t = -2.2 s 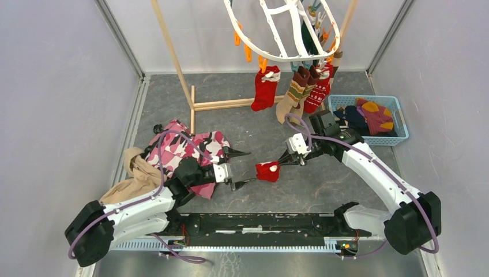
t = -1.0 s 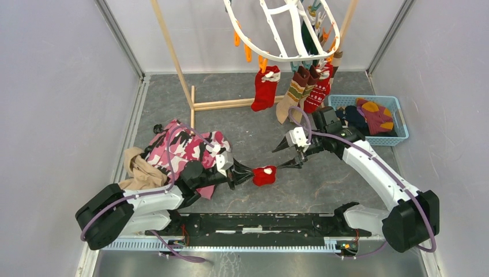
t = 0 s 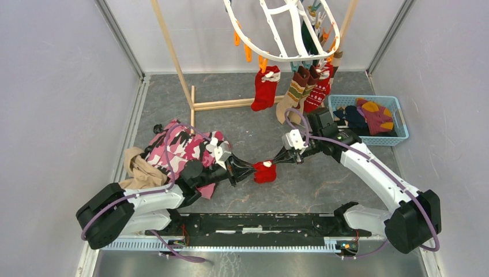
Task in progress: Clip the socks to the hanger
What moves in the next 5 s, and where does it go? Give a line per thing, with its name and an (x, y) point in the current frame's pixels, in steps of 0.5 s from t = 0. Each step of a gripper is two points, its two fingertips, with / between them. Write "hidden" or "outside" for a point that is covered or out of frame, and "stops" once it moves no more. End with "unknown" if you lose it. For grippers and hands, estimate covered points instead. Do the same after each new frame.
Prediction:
red sock with white trim: (264, 172) (264, 169) (266, 170) (267, 170) (264, 170) (256, 167) (251, 152) (251, 147) stops
robot's left gripper: (260, 167)/(260, 167) (251, 159)/(257, 173) (249, 145)/(259, 165) (262, 153)/(267, 168) (267, 161)/(267, 161) (248, 163)/(248, 163) (247, 140)/(247, 140) (247, 135)/(247, 135) (249, 132)/(249, 132) (247, 129)/(247, 129) (240, 129)/(243, 124)
robot's right gripper: (270, 162)/(270, 162) (271, 161)/(271, 161) (273, 160)/(273, 160) (272, 162)/(272, 162) (272, 162)/(272, 161) (275, 158)/(272, 145) (254, 161)/(253, 147) (247, 150)/(251, 135) (246, 147)/(251, 134) (248, 142)/(251, 135) (250, 139)/(250, 139)

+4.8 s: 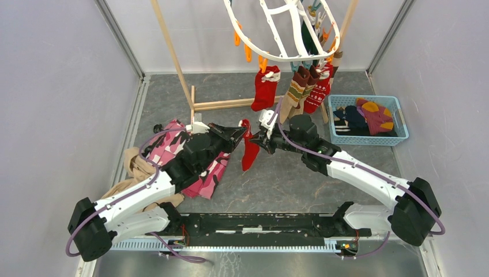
red sock with white trim: (249, 145) (250, 143) (251, 136) (252, 135) (252, 136) (252, 136) (252, 136) (256, 127) (261, 114) (265, 103) (264, 97)
robot's left gripper: (246, 128)/(246, 127) (221, 126)/(233, 123) (219, 76)/(235, 82) (233, 58)/(242, 61) (242, 52)/(247, 54) (249, 48)/(252, 50) (252, 46)/(255, 48) (256, 46)/(256, 46) (262, 44)/(263, 44) stops
robot's right gripper: (250, 138)/(250, 138) (253, 138)/(253, 138) (253, 127)/(253, 127) (255, 127)/(255, 127) (255, 128)/(255, 128) (255, 128)/(255, 128) (255, 128)/(255, 128) (255, 128)/(255, 128) (258, 118)/(258, 118) (267, 95)/(267, 95) (265, 90)/(265, 90)

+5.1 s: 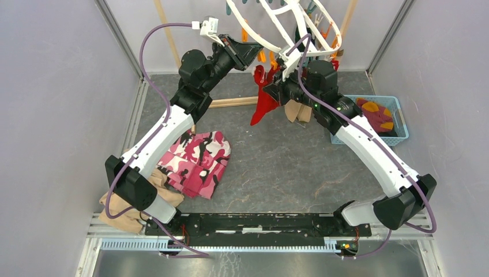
red sock with white trim: (264, 96) (261, 92) (259, 88) (257, 86) (255, 85) (257, 88) (272, 91) (294, 92) (312, 89) (322, 84) (324, 82)
white round clip hanger: (284, 11) (284, 11) (284, 11) (284, 11) (284, 11) (284, 13) (284, 15) (286, 20) (290, 25) (297, 27) (300, 26)
robot's left gripper: (261, 43)/(262, 43) (261, 43)/(262, 43) (262, 43)/(262, 43) (262, 44)/(263, 44) (262, 44)/(263, 44) (254, 54)/(267, 53) (237, 65)/(251, 67) (228, 79)/(242, 83) (226, 90)/(240, 95) (227, 99)/(241, 105) (228, 105)/(243, 114)
robot's right gripper: (265, 87)/(265, 87) (264, 81)/(264, 81) (263, 76)/(263, 76) (261, 72)/(261, 72) (260, 71)/(260, 71) (262, 72)/(262, 72) (277, 78)/(277, 78) (301, 81)/(301, 81) (327, 74)/(327, 74) (333, 72)/(333, 72) (338, 66)/(338, 66)

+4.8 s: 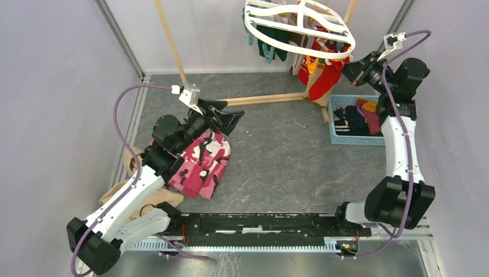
red sock with white trim: (324, 81) (325, 83) (323, 88) (327, 95) (325, 93) (325, 95) (319, 95) stops
navy sock with beige and red cuff: (355, 117) (355, 117) (355, 117) (355, 117) (355, 117) (355, 117) (355, 117) (355, 117) (355, 117) (357, 116) (369, 106)
robot's left gripper: (228, 102)/(243, 110) (229, 106)/(245, 116) (230, 110)/(245, 121) (232, 114)/(246, 126) (232, 120)/(246, 133) (225, 132)/(240, 145) (213, 127)/(229, 137) (208, 129)/(225, 136) stops
robot's right gripper: (339, 65)/(339, 65) (336, 67)/(338, 67) (333, 73)/(338, 72) (329, 90)/(340, 82) (334, 112)/(347, 97) (349, 134)/(363, 122) (367, 113)/(387, 107) (364, 113)/(383, 111) (357, 115)/(364, 114) (361, 116)/(363, 116) (381, 94)/(381, 94)

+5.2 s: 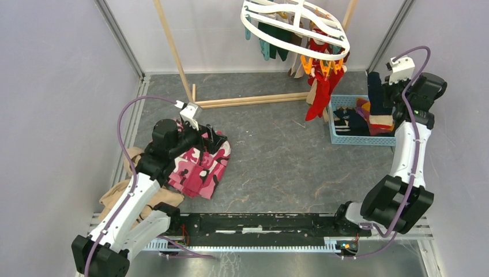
navy sock with beige and red cuff: (378, 99) (353, 99) (314, 133) (296, 151) (294, 155) (283, 163) (271, 155) (273, 157) (273, 155) (272, 155) (273, 151)
robot's left gripper: (209, 129)/(226, 137) (223, 132)/(234, 144) (255, 158)/(261, 176) (284, 155)/(294, 170) (302, 156)/(305, 160) (284, 158)/(284, 158) (271, 155)/(271, 155) (274, 150)/(274, 150) (274, 147)/(274, 147) (276, 146)/(276, 146) (277, 145)/(277, 145)
robot's right gripper: (383, 89)/(383, 89) (369, 91)/(369, 91) (321, 136)/(321, 136) (304, 145)/(304, 145) (303, 146)/(303, 146) (305, 148)/(306, 141) (305, 163)/(305, 137) (288, 161)/(287, 145) (288, 156)/(289, 144) (281, 160)/(283, 141) (279, 156)/(283, 135)

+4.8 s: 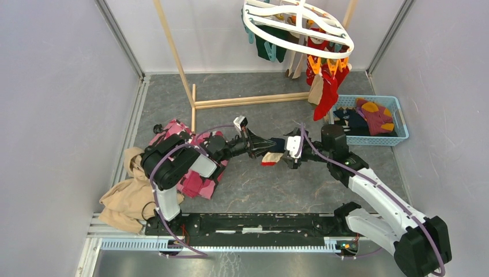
navy sock with beige and red cuff: (274, 151) (273, 151) (272, 154) (271, 162) (271, 165) (272, 166) (272, 166) (270, 161) (268, 154) (270, 151) (272, 150)
robot's left gripper: (277, 143)/(277, 143) (277, 145)/(277, 145) (278, 145)/(278, 145) (255, 141)/(256, 142) (258, 165)/(263, 177) (266, 167)/(271, 174) (268, 162)/(275, 169) (276, 162)/(276, 162) (266, 149)/(266, 149) (270, 147)/(270, 147) (272, 142)/(272, 142)
robot's right gripper: (280, 157)/(283, 136) (279, 153)/(282, 140) (280, 149)/(280, 149) (280, 154)/(280, 154) (279, 158)/(279, 158) (279, 159)/(279, 159) (280, 160)/(280, 160) (281, 162)/(280, 157) (281, 161)/(278, 143) (279, 156)/(276, 140) (278, 151)/(276, 139)

